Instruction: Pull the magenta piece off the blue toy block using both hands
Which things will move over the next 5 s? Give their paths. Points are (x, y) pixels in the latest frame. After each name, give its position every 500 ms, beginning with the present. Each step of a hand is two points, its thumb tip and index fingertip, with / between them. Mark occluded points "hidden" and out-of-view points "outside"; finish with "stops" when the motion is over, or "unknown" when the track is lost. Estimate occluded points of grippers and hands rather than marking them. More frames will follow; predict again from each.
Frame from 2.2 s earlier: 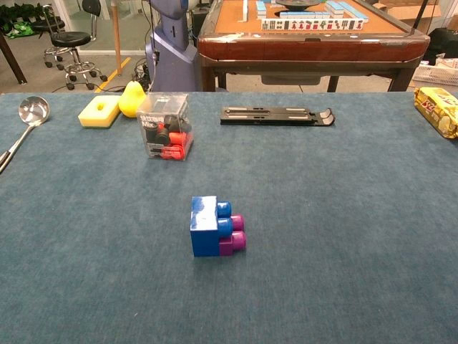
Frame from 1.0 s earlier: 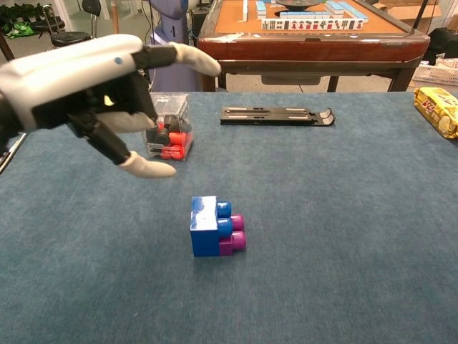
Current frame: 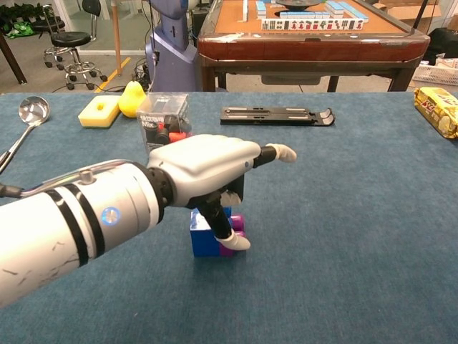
blue toy block: (210, 226) (206, 223) (201, 217) (199, 215) (198, 215) (195, 217) (191, 210) (191, 185) (195, 155) (201, 130) (225, 98)
magenta toy block: (231, 235) (227, 232) (221, 231) (217, 232) (214, 232) (211, 234) (207, 226) (211, 197) (220, 159) (229, 127) (256, 94)
left robot hand: (249, 246)/(295, 158) (226, 239)/(264, 163) (200, 236)/(238, 170) (190, 237)/(227, 179) (188, 236)/(221, 186) (185, 238)/(213, 194) (182, 232)/(206, 189) (187, 207)/(202, 163) (198, 174)/(199, 130) (211, 143)/(198, 106) (237, 109)/(219, 77)
right robot hand: outside outside outside outside outside outside outside outside outside (398, 73)/(363, 28) (337, 67)/(306, 25)

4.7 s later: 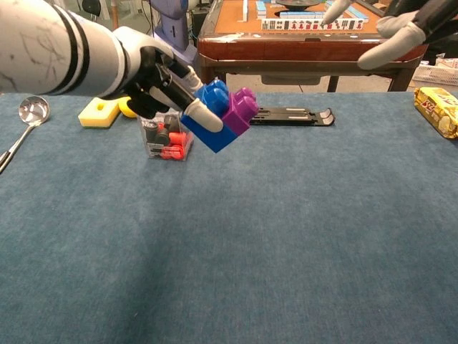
blue toy block: (210, 116) (235, 87) (235, 87) (243, 84) (248, 83) (249, 87) (250, 87) (252, 88) (242, 113) (224, 143) (213, 180)
magenta toy block: (239, 111) (267, 82) (267, 82) (273, 80) (278, 79) (278, 84) (280, 83) (283, 82) (303, 87) (328, 106) (341, 136)
left robot hand: (220, 128)/(205, 94) (248, 97)/(228, 65) (248, 97)/(228, 65) (257, 96)/(237, 62) (261, 94)/(242, 61) (262, 94)/(242, 63) (264, 93)/(243, 62) (263, 98)/(244, 65) (246, 126)/(234, 88) (223, 160)/(222, 116) (210, 200)/(217, 153)
right robot hand: (360, 64)/(324, 21) (321, 68)/(294, 28) (299, 79)/(279, 44) (283, 84)/(267, 51) (274, 87)/(261, 53) (272, 92)/(261, 58) (273, 92)/(264, 61) (276, 91)/(268, 60) (301, 97)/(286, 70) (329, 122)/(309, 92) (346, 159)/(322, 126)

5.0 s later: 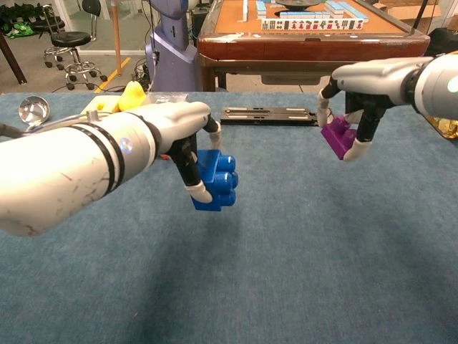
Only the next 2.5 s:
blue toy block: (213, 180) (208, 201) (210, 210) stops
magenta toy block: (341, 136) (346, 183) (346, 188) stops
left robot hand: (210, 200)/(217, 153) (205, 220)/(213, 174) (186, 225)/(210, 150) (112, 172)/(129, 84) outside outside
right robot hand: (346, 159)/(322, 126) (343, 173)/(306, 110) (361, 155)/(323, 87) (431, 140)/(386, 49) outside outside

